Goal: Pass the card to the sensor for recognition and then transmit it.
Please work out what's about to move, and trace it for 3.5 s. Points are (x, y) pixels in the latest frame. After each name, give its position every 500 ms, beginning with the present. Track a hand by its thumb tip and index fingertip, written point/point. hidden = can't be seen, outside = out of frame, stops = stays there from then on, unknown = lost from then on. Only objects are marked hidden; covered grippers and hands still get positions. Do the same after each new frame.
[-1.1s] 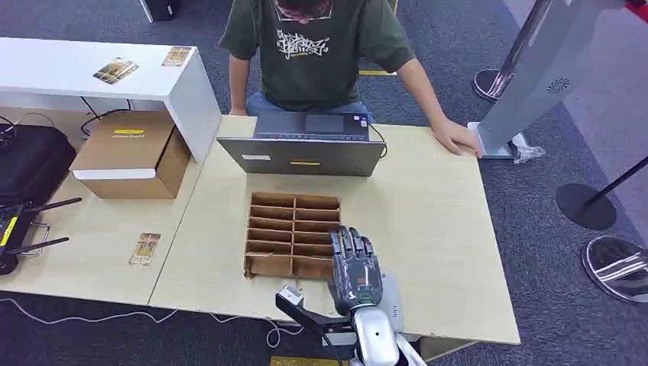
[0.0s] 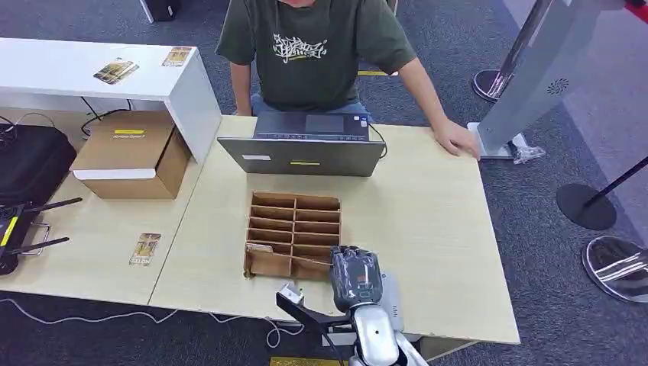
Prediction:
gold printed card: (313, 262) (323, 254) (331, 245) (359, 223) (393, 212) (444, 203) (418, 152) (372, 90)
robot hand: (332, 269)/(334, 257) (337, 259)/(339, 248) (346, 251)/(348, 240) (371, 232)/(373, 221) (402, 226)/(406, 215) (452, 220)/(458, 210) (426, 168)/(433, 158) (381, 106)/(389, 93)
human hand on the right: (458, 155)/(477, 158) (458, 155)/(477, 158) (457, 155)/(476, 158) (443, 157)/(459, 157) (416, 107)/(437, 96) (378, 107)/(384, 120) (363, 102)/(370, 112) (355, 93)/(368, 89)

